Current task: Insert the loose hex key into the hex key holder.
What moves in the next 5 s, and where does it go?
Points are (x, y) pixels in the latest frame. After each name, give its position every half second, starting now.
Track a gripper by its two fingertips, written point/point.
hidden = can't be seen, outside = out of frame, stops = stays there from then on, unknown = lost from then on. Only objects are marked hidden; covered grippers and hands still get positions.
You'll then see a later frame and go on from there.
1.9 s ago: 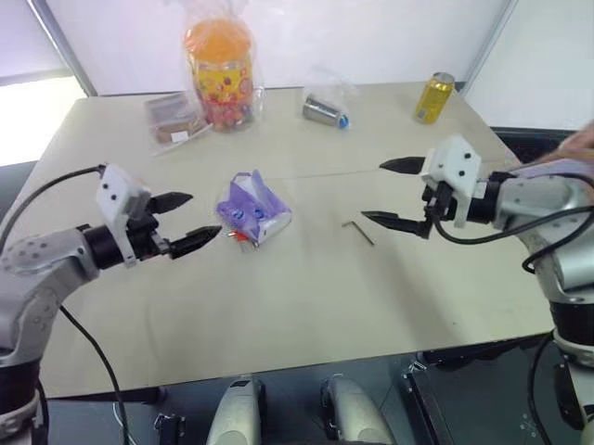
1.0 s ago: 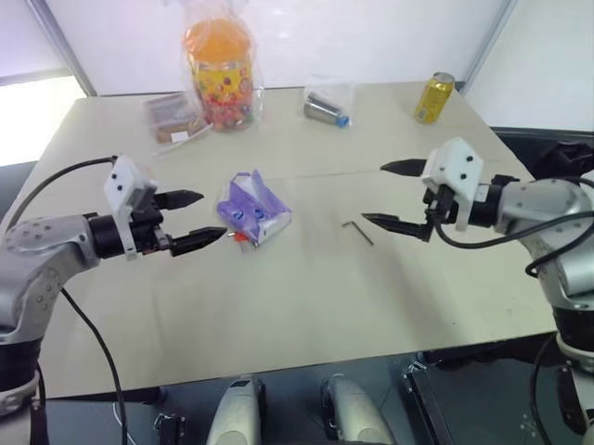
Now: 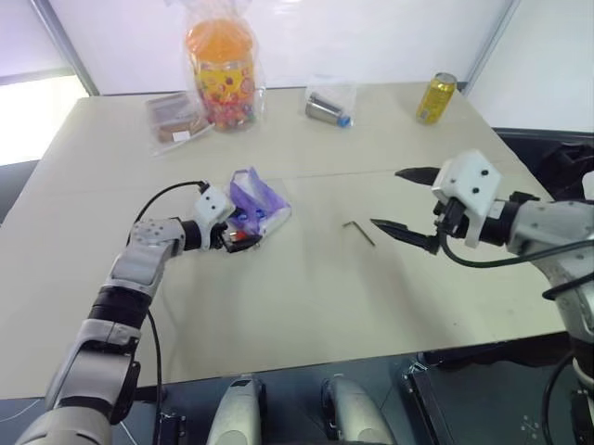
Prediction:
purple wipes pack: (255, 205) (153, 210) (50, 214) (17, 248) (10, 271) (5, 281) (5, 282) (4, 283) stops
red hex key holder: (244, 235) (244, 235) (244, 235) (243, 236) (240, 236) (239, 237) (238, 237) (238, 237) (235, 238) (233, 239) (231, 240)
left gripper: (263, 237)/(242, 212) (167, 235)/(150, 216) (71, 232)/(57, 220) (88, 230)/(66, 218) (166, 201)/(130, 189) (200, 207)/(162, 194) (192, 216)/(153, 203) (184, 224)/(145, 212) (187, 222)/(148, 208) (187, 224)/(148, 210) (184, 224)/(143, 210)
right gripper: (369, 220)/(394, 173) (349, 219)/(370, 173) (328, 218)/(346, 173) (309, 222)/(324, 180) (293, 226)/(306, 188) (280, 228)/(293, 192) (266, 233)/(278, 198) (253, 239)/(264, 203) (251, 233)/(262, 198) (242, 246)/(251, 210) (234, 253)/(245, 218)

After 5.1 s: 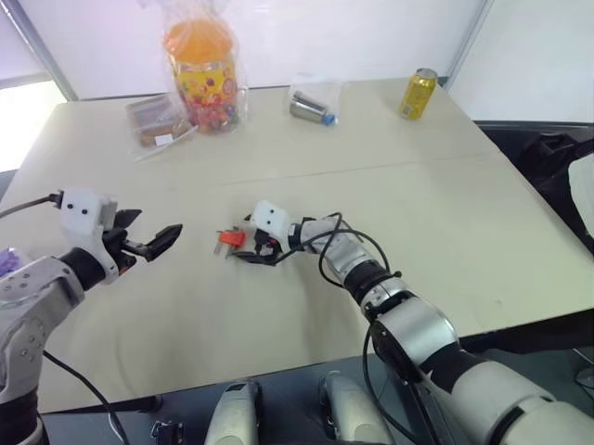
red hex key holder: (230, 240) (250, 207) (260, 165) (260, 144) (254, 156) (254, 156) (257, 155) (256, 156) (254, 156) (251, 157) (254, 152)
metal hex key: hidden hidden (350, 230) (350, 230) (350, 230) (350, 230) (350, 230) (351, 230) (352, 231) (354, 231) (353, 171)
left gripper: (183, 224)/(142, 210) (194, 213)/(156, 198) (225, 187)/(193, 170) (267, 153)/(244, 137) (274, 165)/(257, 137) (272, 172)/(251, 145) (270, 163)/(258, 152) (269, 163)/(259, 156) (265, 163)/(257, 156) (263, 163)/(255, 157) (266, 159)/(258, 152)
right gripper: (232, 254)/(244, 219) (255, 216)/(263, 193) (270, 174)/(273, 153) (275, 152)/(274, 127) (271, 165)/(268, 140) (269, 165)/(268, 139) (271, 163)/(270, 137) (290, 180)/(290, 158) (316, 206)/(323, 191) (340, 235)/(356, 216) (343, 167)/(353, 154)

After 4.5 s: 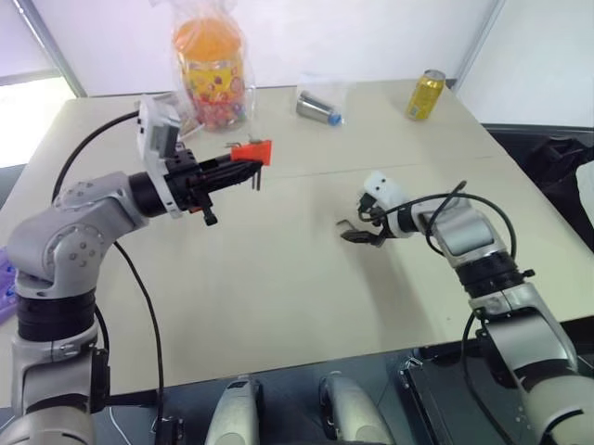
red hex key holder: (251, 157) (254, 152) (257, 148) (266, 133) (278, 116) (279, 113) (280, 106) (279, 106) (279, 105) (311, 168) (328, 228)
metal hex key: (354, 231) (353, 171) (353, 112) (331, 52) (301, 30) (293, 44) (298, 48) (295, 55) (293, 110) (323, 172) (338, 232)
left gripper: (263, 163)/(255, 157) (266, 159)/(258, 152) (269, 154)/(260, 148) (277, 140)/(269, 135) (290, 123)/(282, 118) (291, 121)/(283, 115) (292, 113)/(285, 108) (291, 113)/(284, 108) (290, 112)/(282, 107) (320, 172)/(314, 168) (336, 232)/(329, 228)
right gripper: (340, 235)/(356, 216) (343, 167)/(353, 154) (346, 98)/(351, 93) (325, 28)/(332, 25) (295, 0)/(303, 0) (286, 18)/(293, 15) (291, 21)/(298, 19) (288, 28)/(295, 25) (273, 75)/(311, 55) (366, 133)/(403, 111) (375, 136)/(417, 116)

